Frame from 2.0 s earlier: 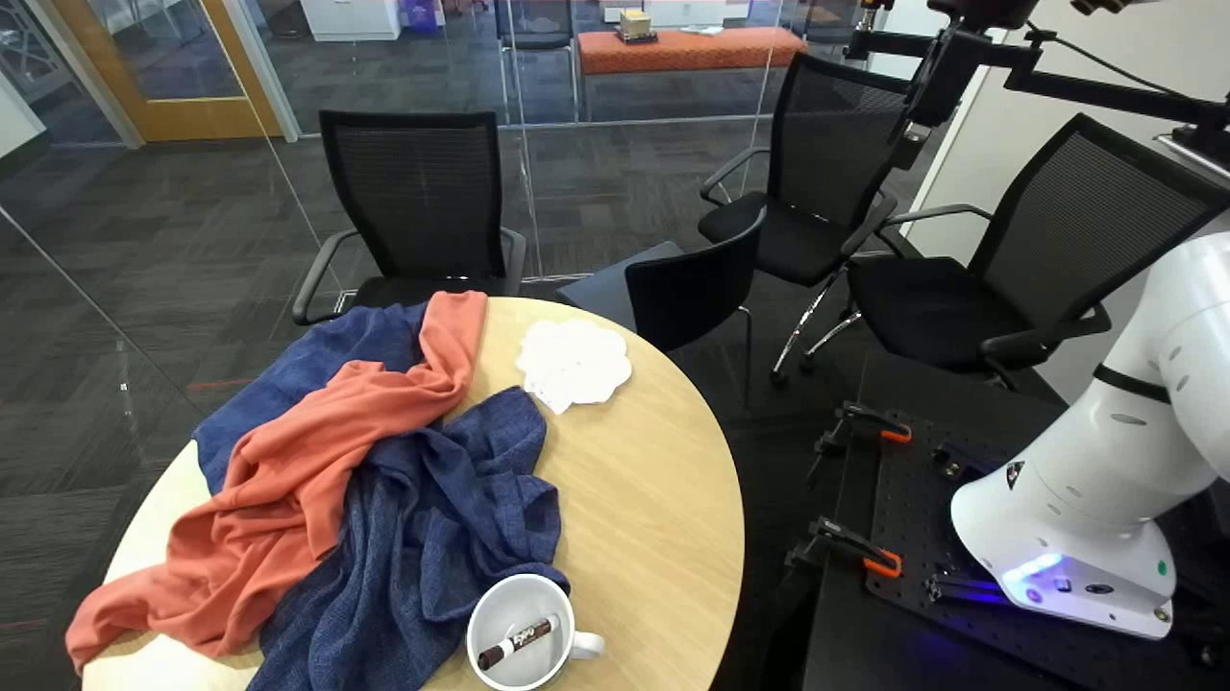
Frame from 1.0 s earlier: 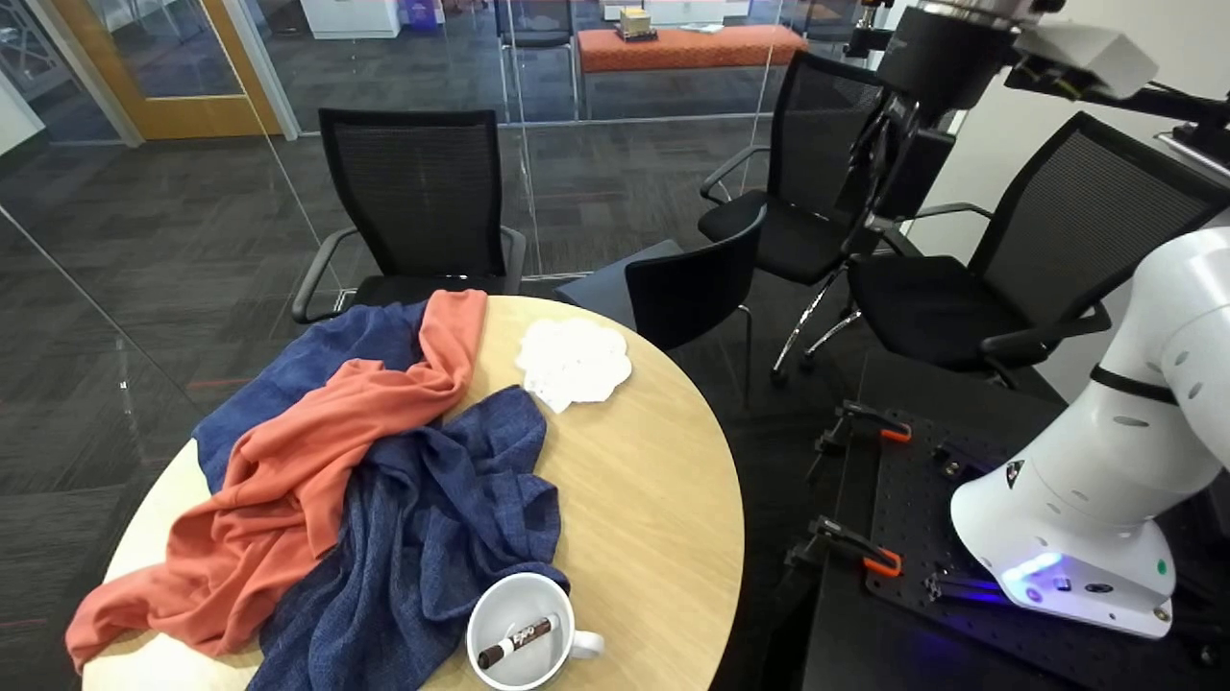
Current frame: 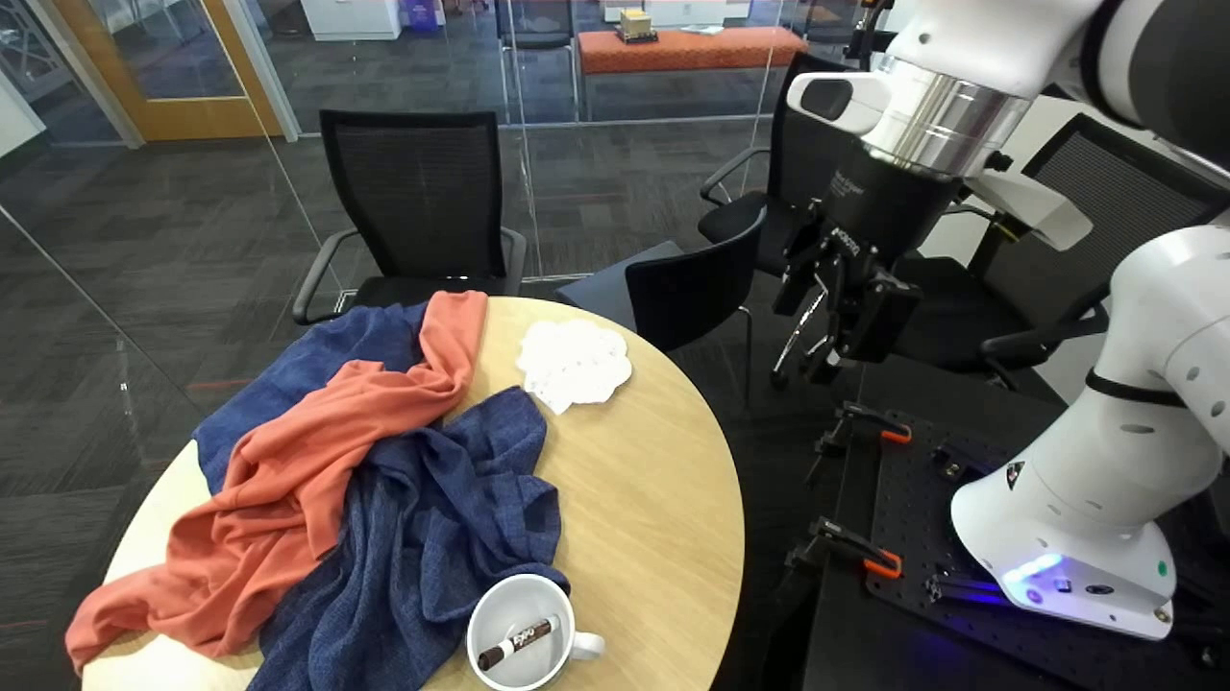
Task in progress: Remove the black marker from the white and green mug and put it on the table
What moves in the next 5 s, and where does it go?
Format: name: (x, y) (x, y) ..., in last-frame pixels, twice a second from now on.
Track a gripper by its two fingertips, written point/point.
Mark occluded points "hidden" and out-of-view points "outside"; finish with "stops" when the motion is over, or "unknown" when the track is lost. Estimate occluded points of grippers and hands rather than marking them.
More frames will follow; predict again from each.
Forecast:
gripper: (778, 314)/(811, 377) (739, 308)/(773, 375) (674, 368)/(718, 447) (626, 438)/(668, 523) (591, 479)/(626, 564) (563, 495)/(591, 579) (561, 498)/(588, 582) (555, 519)/(585, 602) (537, 568)/(572, 646) (520, 587)/(546, 643) (510, 591)/(536, 648)

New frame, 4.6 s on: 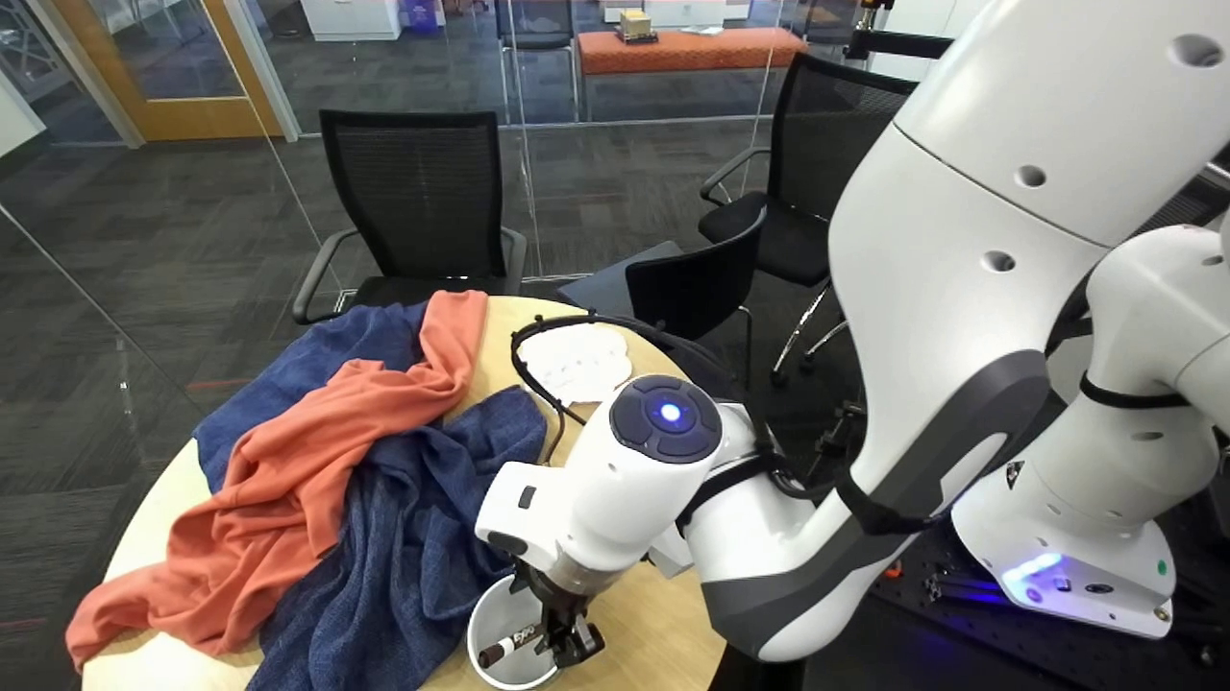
black marker: (517, 641) (517, 641) (517, 641) (517, 641) (516, 639) (508, 625) (495, 570) (499, 457) (539, 430) (570, 443) (576, 454)
gripper: (517, 588)/(541, 642) (509, 591)/(536, 648) (508, 591)/(533, 643) (506, 599)/(531, 650) (503, 610)/(524, 653) (503, 618)/(509, 633) (485, 579)/(490, 596) (491, 449)/(490, 465) (542, 415)/(540, 429) (564, 438)/(561, 452) (569, 446)/(567, 460)

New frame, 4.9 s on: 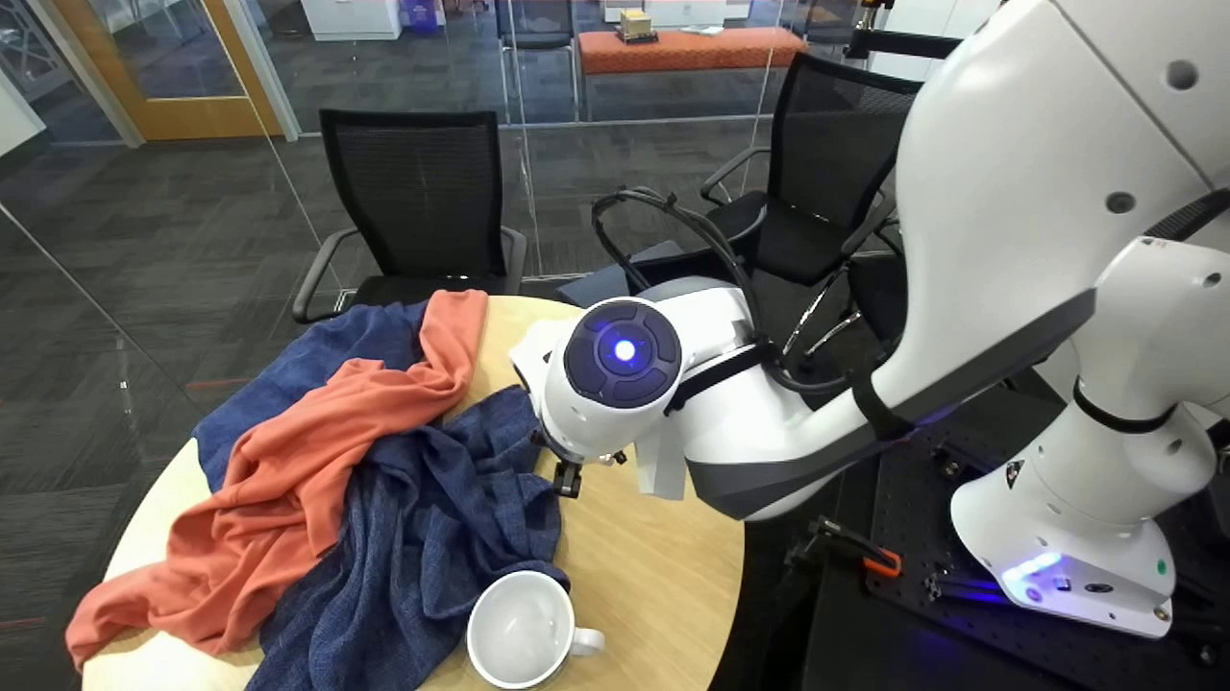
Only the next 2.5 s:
black marker: (573, 449) (584, 467) (595, 473) (603, 478) (605, 487) (603, 493)
gripper: (567, 442)/(565, 456) (579, 461)/(576, 475) (591, 468)/(589, 481) (601, 470)/(598, 482) (604, 482)/(601, 494) (605, 483)/(601, 505)

